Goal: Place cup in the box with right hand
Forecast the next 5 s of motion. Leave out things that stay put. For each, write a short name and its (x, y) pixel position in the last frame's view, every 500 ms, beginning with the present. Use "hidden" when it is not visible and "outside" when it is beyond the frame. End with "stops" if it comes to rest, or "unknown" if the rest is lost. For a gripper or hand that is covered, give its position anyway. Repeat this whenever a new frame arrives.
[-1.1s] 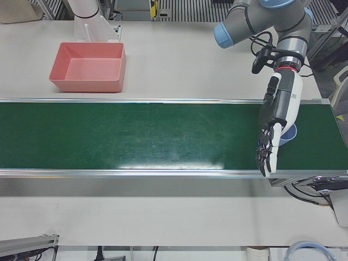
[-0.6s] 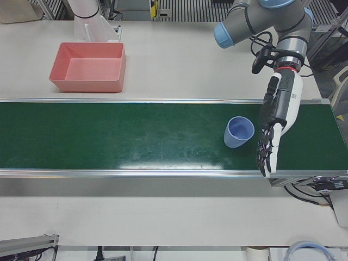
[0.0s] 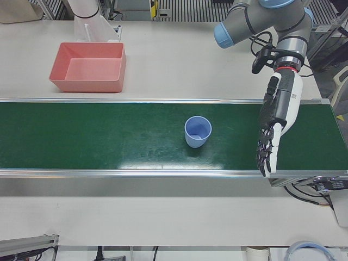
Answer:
blue plastic cup: (198, 132) (161, 131) (124, 131) (85, 131) (52, 131) (26, 131) (0, 130) hidden hidden hidden hidden

